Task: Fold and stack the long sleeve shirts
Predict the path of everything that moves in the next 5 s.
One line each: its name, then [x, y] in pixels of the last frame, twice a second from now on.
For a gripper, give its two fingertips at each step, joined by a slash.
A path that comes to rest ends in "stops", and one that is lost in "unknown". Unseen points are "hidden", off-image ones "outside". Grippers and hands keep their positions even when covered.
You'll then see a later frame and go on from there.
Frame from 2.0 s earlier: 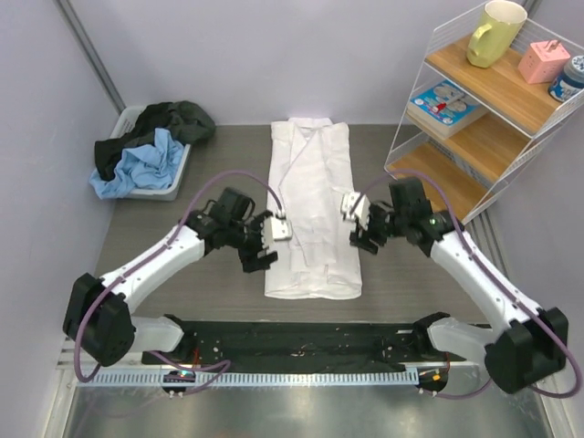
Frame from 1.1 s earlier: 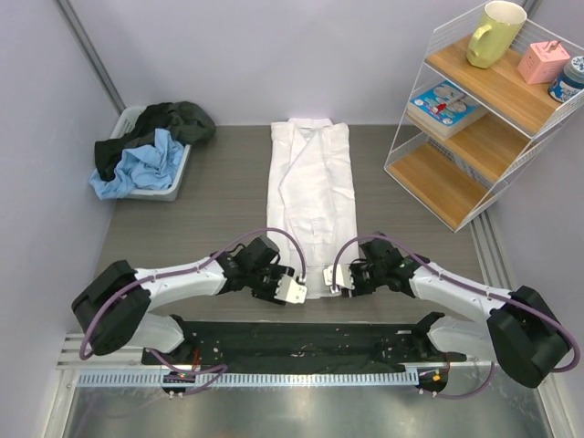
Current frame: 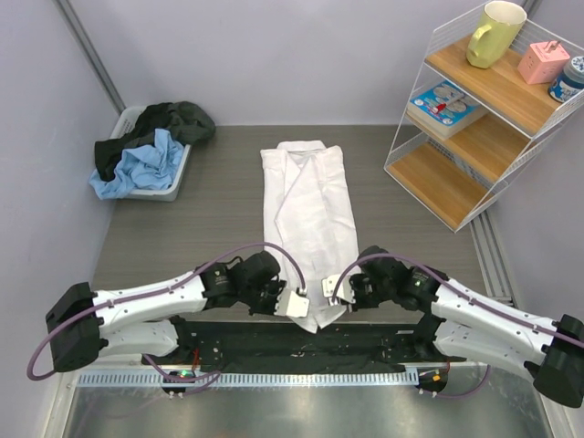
white long sleeve shirt: [309, 233] [308, 208] [308, 200] [308, 200] [308, 200] [308, 201] [308, 202] stops
robot's left gripper: [279, 305]/[279, 305] [285, 220]/[285, 220] [277, 196]/[277, 197] [260, 178]/[268, 190] [298, 224]/[310, 225] [289, 241]/[299, 230] [288, 244]/[297, 239] [288, 255]/[297, 245] [280, 235]/[289, 231] [285, 222]/[295, 213] [283, 196]/[292, 190]
robot's right gripper: [347, 297]/[347, 297] [338, 217]/[338, 216] [334, 197]/[334, 197] [340, 190]/[350, 171] [316, 211]/[329, 208] [317, 233]/[328, 241] [316, 233]/[327, 239] [314, 244]/[323, 255] [333, 217]/[344, 226] [321, 214]/[330, 225] [325, 189]/[335, 197]

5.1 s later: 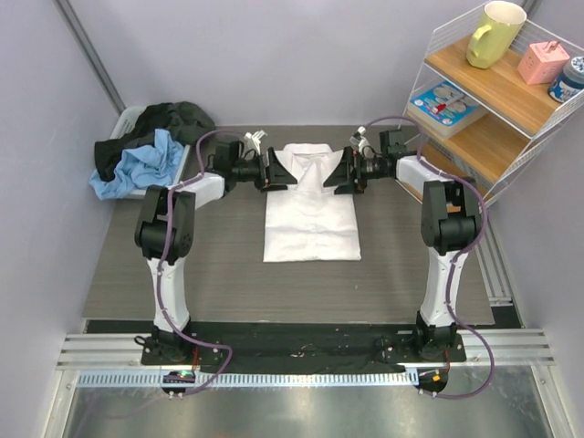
white long sleeve shirt: [311, 205] [308, 208] [305, 218] [305, 219] [304, 219] [305, 236] [304, 259] [305, 256] [304, 266] [302, 276] [302, 275]
robot's left gripper: [287, 187]/[297, 181] [270, 195]/[279, 186] [245, 182]/[259, 192] [279, 274]/[277, 288] [293, 265]/[292, 268] [297, 284]/[297, 284] [296, 264]/[296, 265] [299, 240]/[300, 248] [286, 243]/[287, 261] [290, 253]/[292, 268] [291, 262]/[291, 266]
robot's right gripper: [324, 186]/[334, 193] [322, 197]/[331, 203] [326, 194]/[335, 195] [304, 228]/[308, 226] [306, 231]/[309, 229] [309, 250]/[312, 248] [313, 195]/[318, 192] [312, 211]/[316, 209] [307, 233]/[310, 232] [308, 232]/[311, 230] [303, 228]/[306, 227]

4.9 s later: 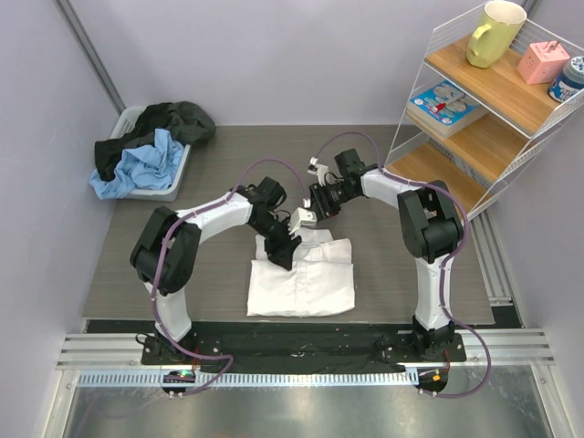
white long sleeve shirt: [302, 276] [302, 275] [302, 267] [302, 261] [301, 254] [301, 249] [300, 248] [300, 246] [300, 243] [299, 239] [297, 225]
robot's left gripper: [290, 258]/[292, 269] [293, 257]/[293, 258] [292, 236]/[292, 236] [292, 229]/[292, 229] [292, 225]/[292, 226] [292, 215]/[292, 216] [274, 198]/[281, 208] [263, 208]/[272, 217] [262, 217]/[265, 219] [262, 207]/[262, 207] [258, 200]/[260, 201]
robot's right gripper: [305, 225]/[308, 224] [302, 235]/[305, 234] [303, 235]/[305, 234] [306, 220]/[308, 218] [305, 221]/[307, 220] [306, 220]/[308, 219] [330, 199]/[340, 194] [334, 215]/[344, 207] [338, 220]/[342, 216] [339, 209]/[340, 209] [333, 199]/[337, 197]

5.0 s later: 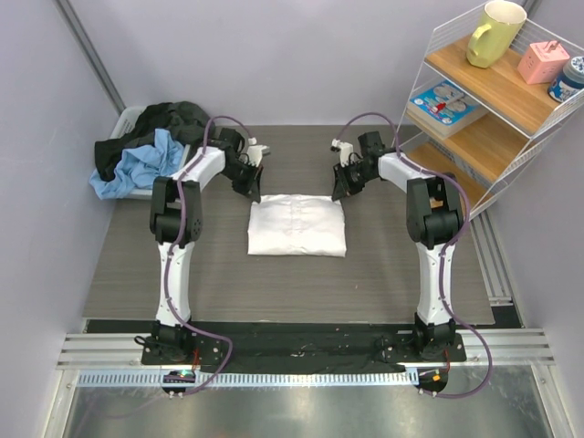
robot's left gripper: [259, 201]/[260, 201] [237, 165]/[260, 175] [283, 231]/[296, 222] [277, 245]/[287, 232] [269, 242]/[280, 234] [278, 220]/[290, 208] [280, 234]/[293, 226] [272, 220]/[284, 209] [243, 228]/[257, 217] [244, 236]/[257, 223] [229, 236]/[245, 222]
robot's right gripper: [334, 199]/[336, 198] [336, 161]/[355, 158] [299, 222]/[310, 233] [305, 230]/[314, 245] [319, 221]/[330, 232] [309, 205]/[319, 216] [299, 192]/[312, 199] [288, 196]/[303, 201] [265, 208]/[276, 201] [286, 205]/[289, 201] [257, 233]/[260, 230]

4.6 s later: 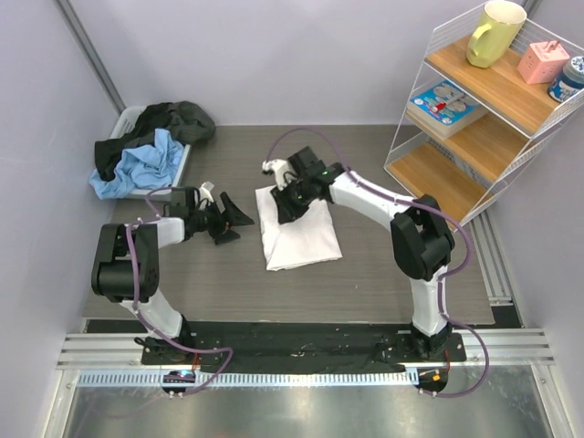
white long sleeve shirt: [297, 226] [297, 226] [297, 226] [299, 226] [299, 226] [303, 226] [300, 224] [278, 214] [238, 151] [278, 213] [286, 233]
robot's left gripper: [240, 235]/[252, 221] [228, 237]/[244, 222] [235, 233]/[252, 219] [249, 228]/[264, 213] [263, 230]/[273, 218] [280, 226]/[287, 217] [285, 220]/[286, 220] [266, 208]/[267, 208] [242, 143]/[243, 143] [285, 241]/[285, 242] [313, 234]/[322, 255]
robot's right gripper: [279, 223]/[282, 220] [257, 236]/[261, 232] [263, 243]/[263, 243] [270, 232]/[270, 232] [300, 221]/[300, 221] [304, 222]/[304, 222] [309, 220]/[310, 220] [339, 202]/[340, 201] [338, 205]/[339, 204] [364, 219]/[365, 219] [366, 217]/[369, 217]

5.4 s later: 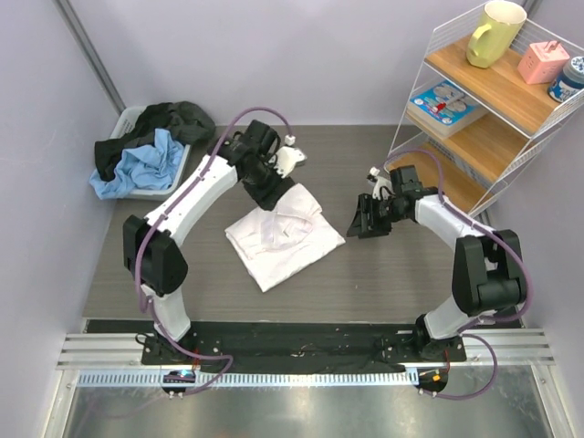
white long sleeve shirt: [285, 236] [284, 237] [314, 247] [315, 247] [310, 252] [307, 251] [307, 251] [307, 251] [307, 251] [307, 252] [305, 246]
robot's left gripper: [265, 196]/[276, 210] [267, 249]/[271, 255] [319, 271]/[325, 283] [279, 218]/[291, 227] [270, 266]/[272, 267] [266, 227]/[277, 237] [274, 228]/[282, 237] [276, 234]/[284, 244] [274, 229]/[285, 240] [278, 238]/[281, 241] [272, 229]/[272, 229]
robot's right gripper: [347, 235]/[358, 236] [330, 240]/[333, 241] [309, 191]/[316, 190] [333, 202]/[341, 198] [324, 222]/[329, 219] [343, 191]/[355, 185] [350, 251]/[365, 252] [349, 261]/[362, 264] [353, 266]/[359, 267] [353, 266]/[353, 266] [346, 239]/[346, 239]

